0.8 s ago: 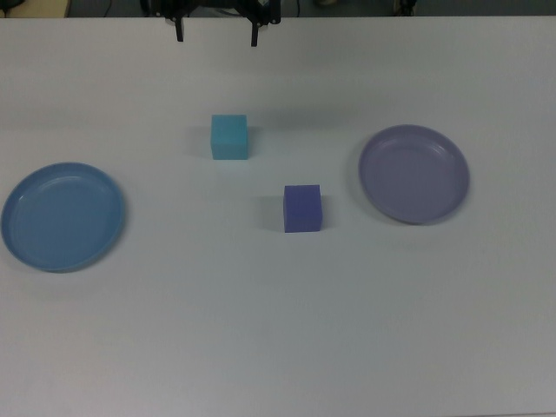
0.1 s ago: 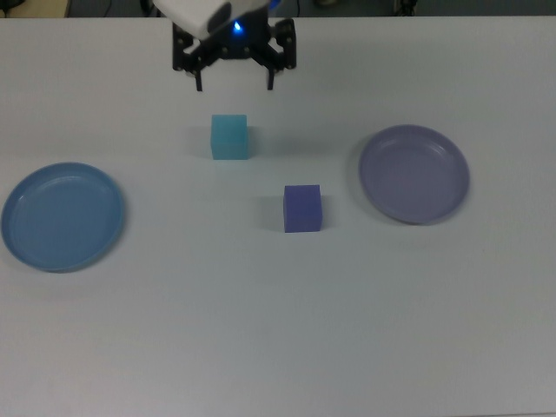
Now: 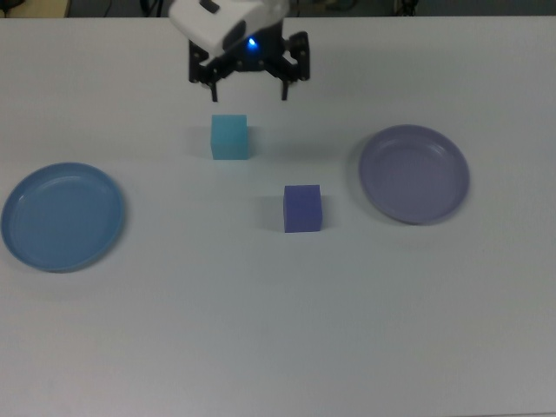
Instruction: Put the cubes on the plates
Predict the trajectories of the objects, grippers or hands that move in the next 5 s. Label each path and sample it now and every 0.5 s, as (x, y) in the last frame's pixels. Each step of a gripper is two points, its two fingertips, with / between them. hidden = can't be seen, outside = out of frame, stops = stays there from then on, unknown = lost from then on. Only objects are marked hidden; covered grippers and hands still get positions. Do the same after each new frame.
purple cube: (302, 208) (302, 208) (302, 208) (301, 208) (339, 183) (425, 138) (405, 169) (401, 163) stops
gripper: (217, 97)/(280, 96) (281, 158)/(337, 157) (281, 187)/(332, 190) (282, 201)/(319, 205) (316, 180)/(350, 182) (405, 131)/(436, 129) (399, 150)/(439, 151) (372, 117)/(424, 126) (238, 127)/(294, 127) (207, 128)/(258, 128) (205, 129)/(253, 129)

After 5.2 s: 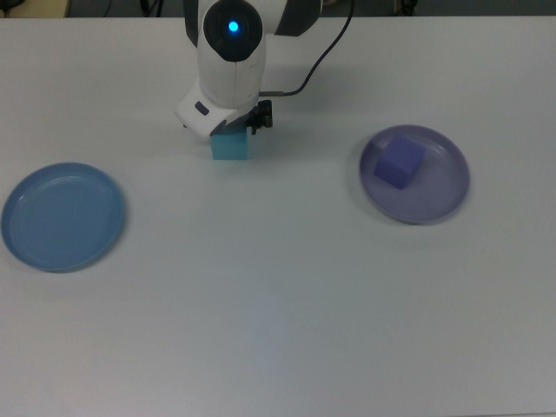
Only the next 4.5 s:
light blue cube: (229, 137) (223, 147) (123, 177) (63, 214) (61, 221) stops
gripper: (204, 132)/(252, 131) (207, 140)/(239, 140) (86, 166)/(125, 172) (46, 201)/(82, 210) (32, 196)/(87, 208) (88, 147)/(145, 165) (196, 86)/(260, 100) (232, 54)/(297, 67) (228, 39)/(295, 48) (228, 36)/(294, 44)

